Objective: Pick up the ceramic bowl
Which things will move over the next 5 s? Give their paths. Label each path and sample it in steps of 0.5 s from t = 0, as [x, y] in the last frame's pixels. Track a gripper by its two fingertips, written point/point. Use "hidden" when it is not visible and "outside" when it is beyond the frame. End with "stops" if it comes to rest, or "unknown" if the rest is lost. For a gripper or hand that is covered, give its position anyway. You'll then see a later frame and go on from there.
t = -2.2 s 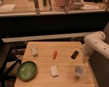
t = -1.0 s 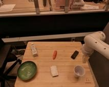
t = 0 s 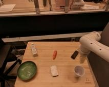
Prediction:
robot's right gripper: [81, 64]/[78, 51] [77, 64]/[72, 52] [73, 64]/[67, 52] [68, 64]/[61, 52] [63, 64]/[55, 53] [59, 64]/[51, 54] [57, 64]/[48, 56] [56, 65]/[46, 57] [54, 66]/[44, 59] [52, 66]/[42, 60] [51, 66]/[40, 61]

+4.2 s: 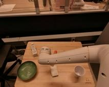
robot's right gripper: [53, 66]/[43, 60] [52, 66]/[41, 61] [50, 66]/[39, 62] [49, 66]/[38, 63] [47, 66]/[36, 64] [46, 65]/[35, 64] [46, 65]/[34, 65] [45, 65]/[33, 65] [44, 64]/[32, 66] [44, 64]/[32, 66] [44, 64]/[32, 66]

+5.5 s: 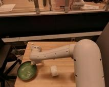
robot's right gripper: [43, 63]/[32, 65] [43, 63]/[32, 65] [43, 63]/[32, 65] [43, 62]/[31, 65] [43, 62]/[32, 65] [43, 62]/[32, 65] [43, 62]/[32, 65] [42, 62]/[31, 65] [42, 62]/[31, 65] [42, 62]/[31, 65] [41, 62]/[32, 65]

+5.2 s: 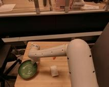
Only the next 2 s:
green ceramic bowl: [28, 69] [28, 67] [30, 64] [31, 63] [31, 63]
robot's right gripper: [40, 62]/[33, 64] [37, 63]/[36, 63] [38, 61]/[37, 62] [39, 60]/[38, 60] [40, 59]/[39, 59]

